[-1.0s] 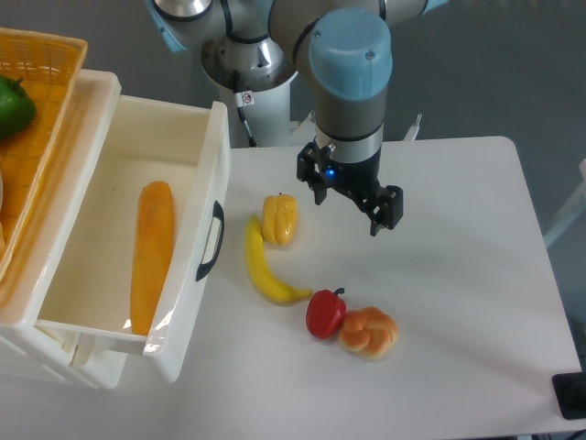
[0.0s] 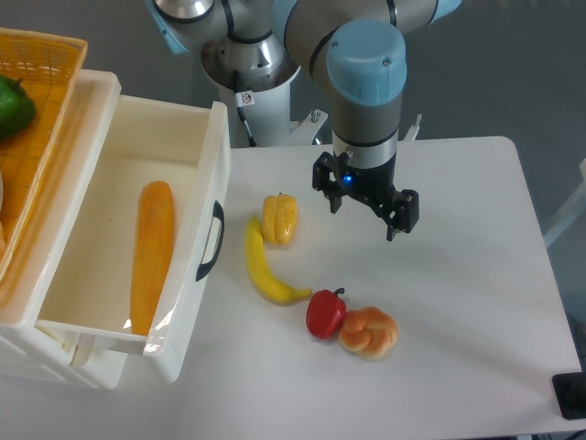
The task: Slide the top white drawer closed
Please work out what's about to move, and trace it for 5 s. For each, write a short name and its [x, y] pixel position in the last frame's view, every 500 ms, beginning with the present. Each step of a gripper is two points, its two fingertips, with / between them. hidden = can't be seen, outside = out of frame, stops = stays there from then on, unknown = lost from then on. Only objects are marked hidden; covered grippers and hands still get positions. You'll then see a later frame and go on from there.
white drawer with black handle: [136, 231] [136, 231] [136, 231] [136, 231] [136, 231] [136, 231] [136, 231] [132, 231] [125, 230] [118, 229] [103, 227]
long orange baguette: [152, 256] [152, 256] [152, 256] [152, 256] [152, 256] [152, 256] [152, 256] [149, 255] [142, 254] [134, 253] [120, 251]
gripper: [391, 236]/[339, 211] [387, 245]/[336, 219] [380, 253]/[325, 236] [337, 268]/[284, 255] [317, 271]/[264, 261] [304, 268]/[253, 257] [295, 271]/[244, 258] [290, 271]/[239, 258] [284, 270]/[233, 256] [274, 270]/[223, 254] [259, 270]/[208, 253]

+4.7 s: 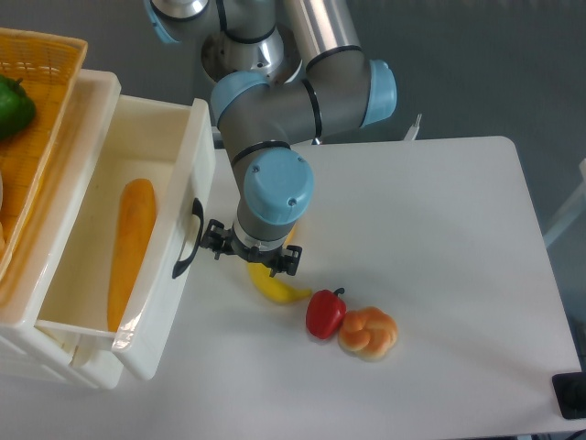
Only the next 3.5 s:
white drawer with black handle: [115, 228] [97, 226] [79, 223] [66, 221] [57, 219] [51, 218] stops
long orange baguette: [132, 253] [114, 250] [97, 247] hidden hidden hidden hidden hidden
gripper: [271, 270]/[220, 254] [252, 270]/[201, 252] [231, 271]/[181, 251] [219, 272]/[170, 250] [210, 272]/[161, 250] [205, 272]/[156, 249] [204, 272]/[155, 249] [235, 280]/[183, 258]

